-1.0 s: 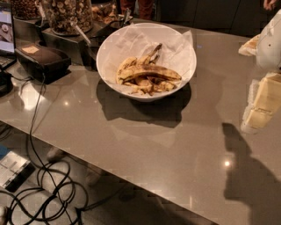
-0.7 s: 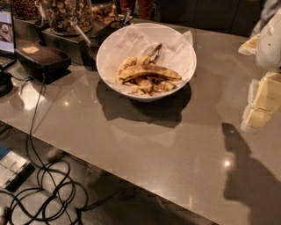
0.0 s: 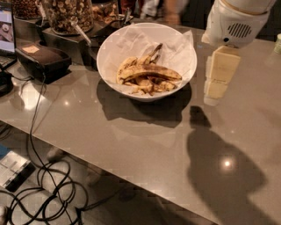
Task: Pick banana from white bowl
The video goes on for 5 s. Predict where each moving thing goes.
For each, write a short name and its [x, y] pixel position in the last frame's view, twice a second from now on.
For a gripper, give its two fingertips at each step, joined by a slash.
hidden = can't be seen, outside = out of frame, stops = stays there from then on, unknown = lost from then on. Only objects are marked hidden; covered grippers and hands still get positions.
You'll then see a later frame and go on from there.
robot gripper: [210, 104]/[209, 94] [203, 97]/[201, 87] [186, 84]/[184, 75] [167, 75]/[166, 67] [157, 75]/[158, 66] [157, 80]/[157, 70] [158, 82]/[159, 72] [157, 82]/[158, 71] [155, 80]/[156, 70] [154, 77]/[155, 67] [154, 76]/[155, 67]

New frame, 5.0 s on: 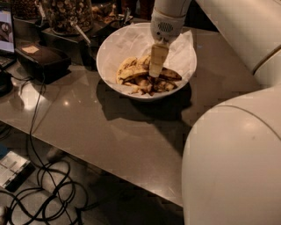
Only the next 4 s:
brown-spotted banana: [149, 72] [149, 72] [149, 72] [150, 71] [149, 69] [147, 65] [144, 61] [138, 64] [132, 66]
robot gripper: [154, 76]/[155, 67] [154, 80]/[155, 69] [155, 80]/[157, 70] [156, 79]/[158, 70] [155, 76]/[157, 68] [153, 72]/[155, 64] [151, 68]/[153, 61] [146, 71]/[148, 63] [141, 74]/[144, 66]

